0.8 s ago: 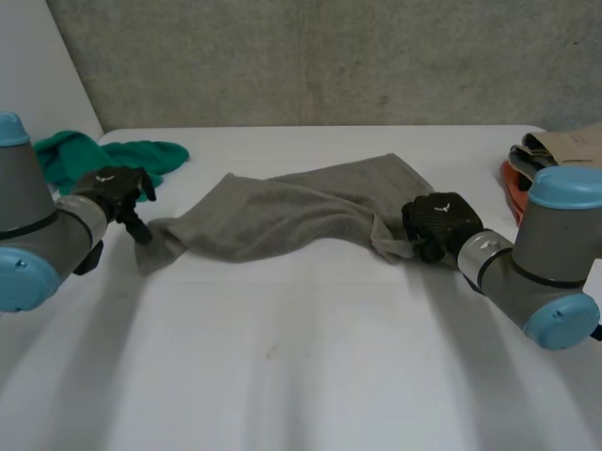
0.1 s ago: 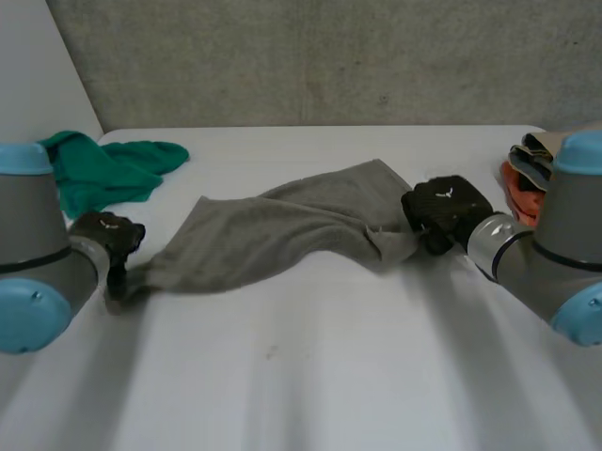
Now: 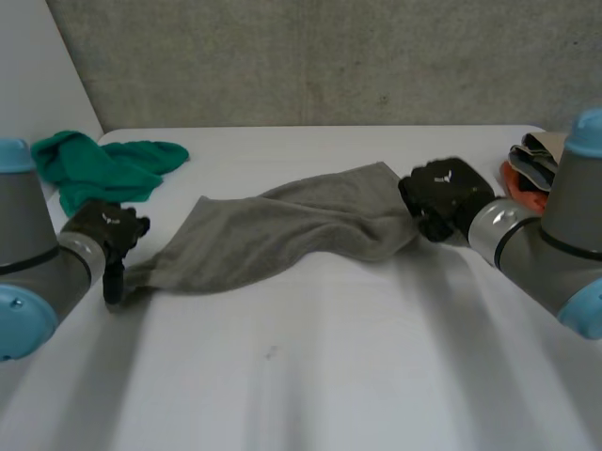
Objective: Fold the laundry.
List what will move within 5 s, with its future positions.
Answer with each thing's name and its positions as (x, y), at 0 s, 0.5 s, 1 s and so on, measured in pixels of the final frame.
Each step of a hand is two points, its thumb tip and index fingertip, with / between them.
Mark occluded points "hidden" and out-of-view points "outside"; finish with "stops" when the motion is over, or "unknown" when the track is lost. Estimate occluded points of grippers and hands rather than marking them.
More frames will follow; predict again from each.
grey towel: (285, 230) (312, 178) (319, 128) (308, 183) (300, 211) (297, 217) (300, 219) (300, 219) (318, 257) (348, 214) (380, 148)
left black-gloved robot hand: (113, 300)/(146, 226) (230, 246)/(263, 178) (214, 88)/(216, 60) (190, 194)/(195, 170) (164, 267)/(180, 220) (143, 272)/(152, 247) (131, 250)/(136, 236) (121, 253)/(128, 239) (113, 250)/(125, 238) (149, 235)/(161, 200) (196, 217)/(206, 155)
right black-gloved robot hand: (425, 232)/(414, 215) (412, 68)/(404, 52) outside (428, 230)/(416, 210) (426, 248)/(416, 230) (424, 260)/(414, 242) (429, 289)/(419, 251) (456, 283)/(448, 261) (502, 269)/(486, 253) (492, 171)/(477, 160) (467, 52)/(456, 46)

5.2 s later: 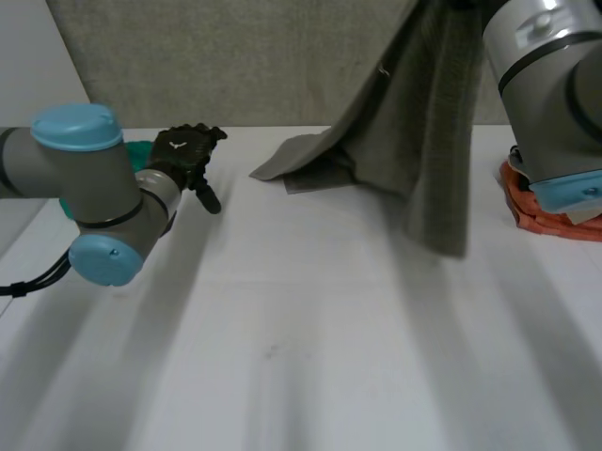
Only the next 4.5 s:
grey towel: (393, 122) (400, 146) (388, 172) (295, 205) (343, 33) (292, 180) (301, 240) (303, 28) (312, 164) (322, 292)
left black-gloved robot hand: (215, 210)/(224, 136) (260, 229)/(263, 186) (265, 226)/(264, 207) (113, 134)/(115, 116) outside (131, 195)/(137, 182) (94, 356)/(114, 339) outside (151, 179)/(158, 164) (109, 355)/(132, 338)
right black-gloved robot hand: (457, 4)/(448, 0) outside outside (530, 137)/(517, 113) outside (469, 195)/(462, 177) (530, 323)/(512, 307) outside (490, 179)/(484, 163) (561, 314)/(539, 296)

